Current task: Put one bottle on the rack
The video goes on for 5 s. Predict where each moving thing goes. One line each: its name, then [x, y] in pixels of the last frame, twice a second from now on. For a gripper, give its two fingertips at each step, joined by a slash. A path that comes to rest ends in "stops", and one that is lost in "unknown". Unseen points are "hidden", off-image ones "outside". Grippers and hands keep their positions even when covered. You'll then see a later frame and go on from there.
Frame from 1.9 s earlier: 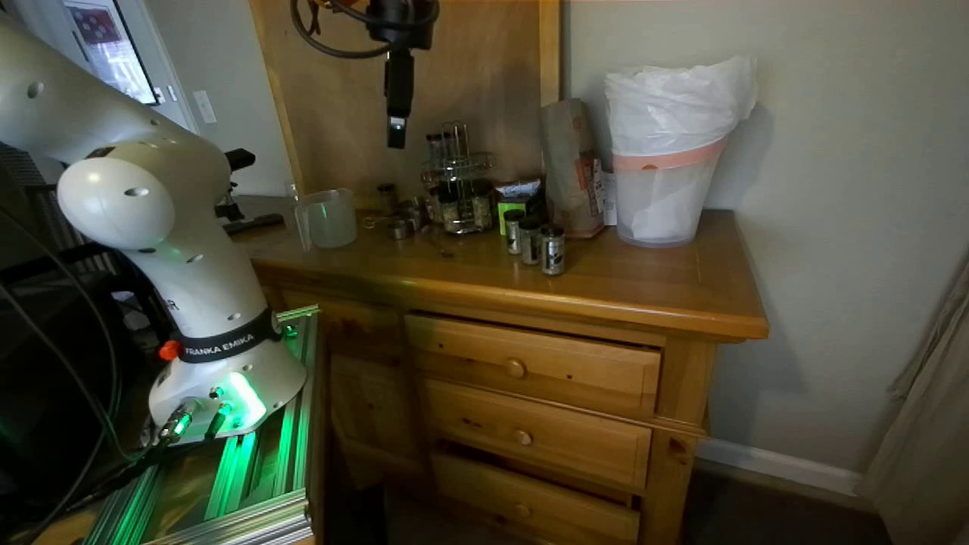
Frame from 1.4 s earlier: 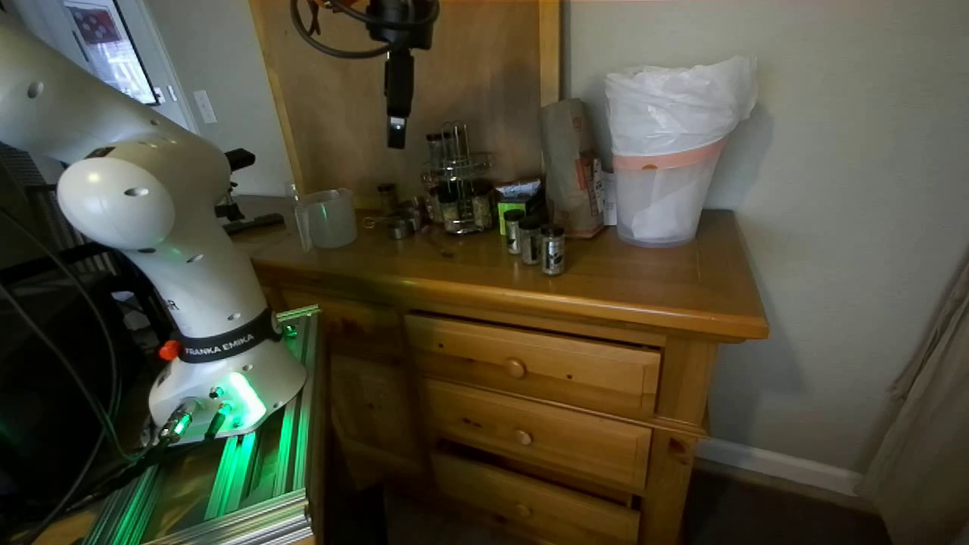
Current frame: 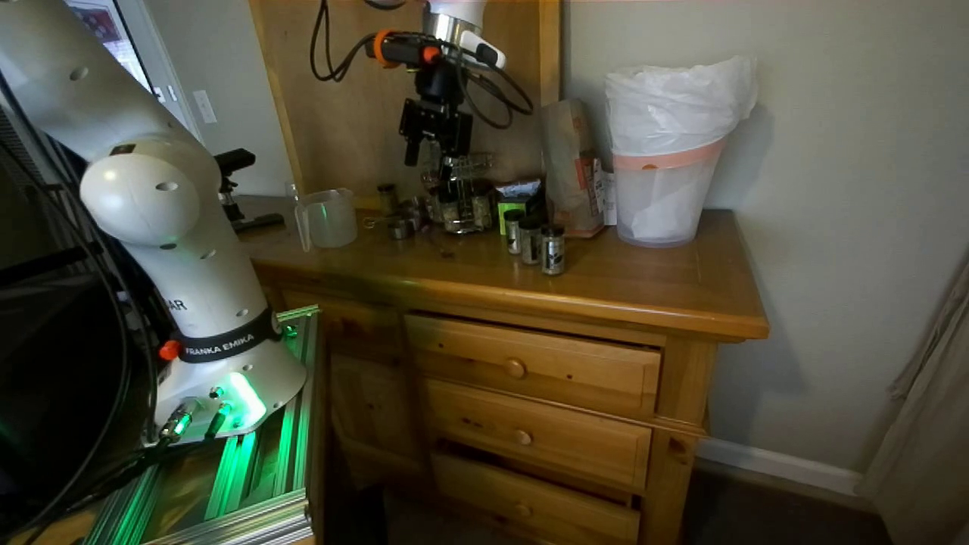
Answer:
gripper: [443, 180]/[413, 168] [454, 177]/[419, 167] [481, 175]/[439, 171] [492, 165]/[449, 165] [495, 170]/[452, 173] [503, 197]/[462, 201] [519, 197]/[478, 202] [524, 204]/[482, 206] stops

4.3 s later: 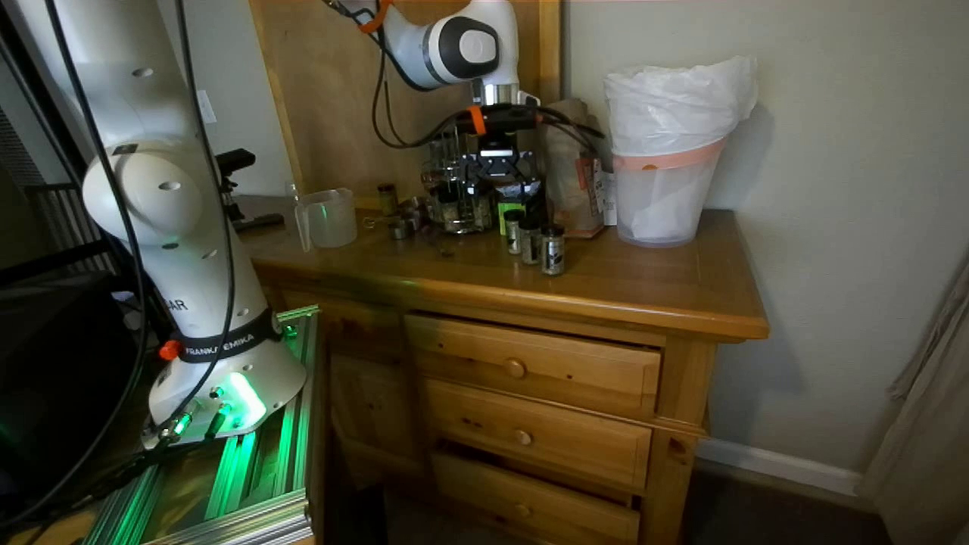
spice bottle with dark lid: [515, 232] [515, 232] [515, 232] [515, 232] [510, 233] [509, 227] [474, 185] [445, 158] [418, 135] stops
gripper: [522, 204]/[480, 206] [518, 210]/[476, 212] [521, 209]/[480, 212] [529, 212]/[488, 217] [523, 222]/[499, 224] [521, 218]/[500, 221] [487, 173]/[464, 176] [453, 124]/[431, 129] [428, 121]/[409, 126] stops

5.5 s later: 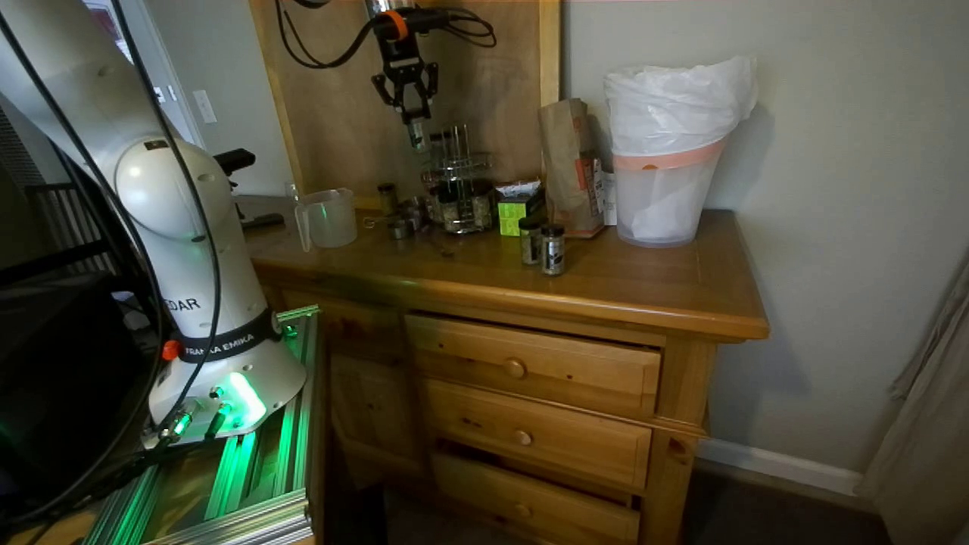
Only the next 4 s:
spice bottle with dark lid: [418, 132] [418, 142] [423, 140] [428, 144] [430, 149] stops
gripper: [428, 118]/[409, 124] [426, 129]/[408, 134] [431, 128]/[413, 134] [436, 131]/[418, 137] [438, 136]/[421, 142] [439, 142]/[422, 147] [444, 130]/[414, 141] [438, 108]/[405, 120] [436, 87]/[398, 102]

